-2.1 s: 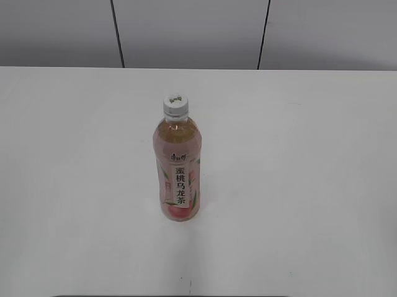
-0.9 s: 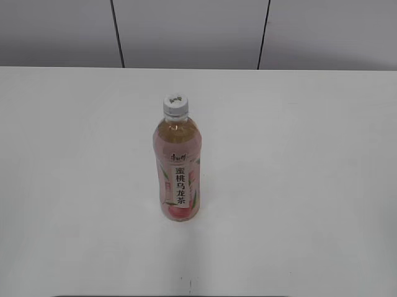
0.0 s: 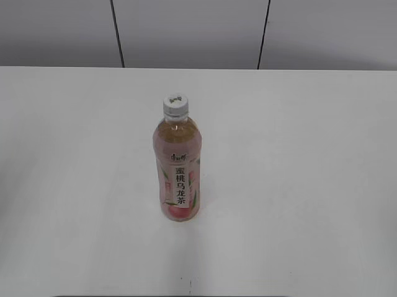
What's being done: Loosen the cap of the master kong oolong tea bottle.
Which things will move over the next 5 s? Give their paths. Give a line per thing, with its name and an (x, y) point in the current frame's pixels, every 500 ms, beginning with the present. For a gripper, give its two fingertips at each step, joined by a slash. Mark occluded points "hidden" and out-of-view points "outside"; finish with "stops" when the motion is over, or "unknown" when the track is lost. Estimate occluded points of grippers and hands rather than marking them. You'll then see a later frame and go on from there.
robot's left gripper: outside outside (23, 53)/(38, 55) (76, 77)/(93, 84) (108, 107)/(124, 128) (124, 128)/(135, 154) (152, 127)/(166, 152) (154, 120)/(170, 143) (180, 130)/(195, 153) (188, 130)/(201, 149) (189, 131)/(201, 149)

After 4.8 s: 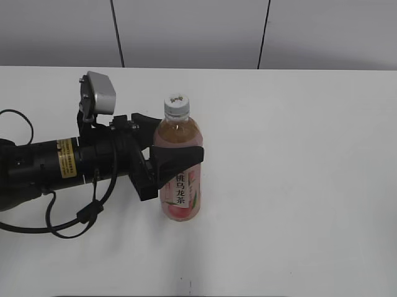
robot's right gripper: outside outside outside outside (360, 38)/(383, 22) (230, 68)/(247, 49) (175, 82)/(199, 69) (164, 79)/(193, 70) (161, 87)/(190, 78) (163, 108)/(192, 99) (164, 110)/(190, 101)

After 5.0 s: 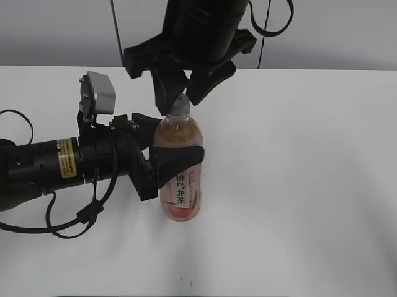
robot's right gripper: (164, 110)/(190, 101) (167, 110)/(186, 103) (171, 114)/(179, 100) (180, 116)/(170, 98) (185, 112)/(163, 101) (187, 116)/(159, 98) (156, 105)/(155, 67) (152, 85)/(190, 69) (155, 101)/(192, 91) (163, 112)/(190, 104) (171, 117)/(183, 104)

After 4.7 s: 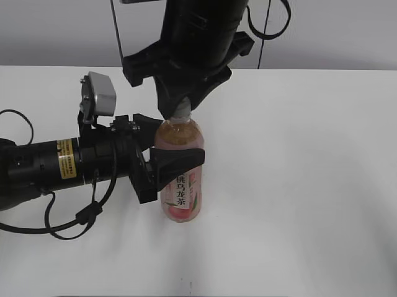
white bottle cap: (178, 105) (178, 106) (178, 106) (179, 103) hidden hidden hidden (312, 191) stops
robot's left gripper: (191, 133)/(202, 152) (191, 134)/(202, 152) (191, 134)/(202, 153) (191, 134)/(202, 153) (192, 136)/(203, 155) (192, 136)/(203, 155) (192, 136)/(203, 155) (192, 136)/(203, 155) (191, 134)/(204, 156) (190, 128)/(205, 151) (177, 63)/(195, 90)
robot's right gripper: (168, 114)/(186, 106) (176, 119)/(178, 102) (186, 117)/(169, 103) (189, 111)/(166, 105) (200, 91)/(177, 83) (279, 101)/(274, 85) (312, 181)/(319, 170) (302, 207)/(324, 190) (332, 162)/(364, 150) outside outside

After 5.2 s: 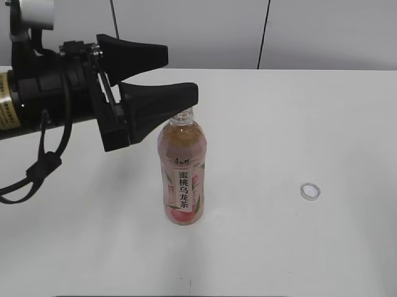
robot's left gripper: (172, 55)/(190, 82) (114, 29)/(142, 58) (30, 92)/(69, 93) outside/(29, 128) outside outside outside outside stops

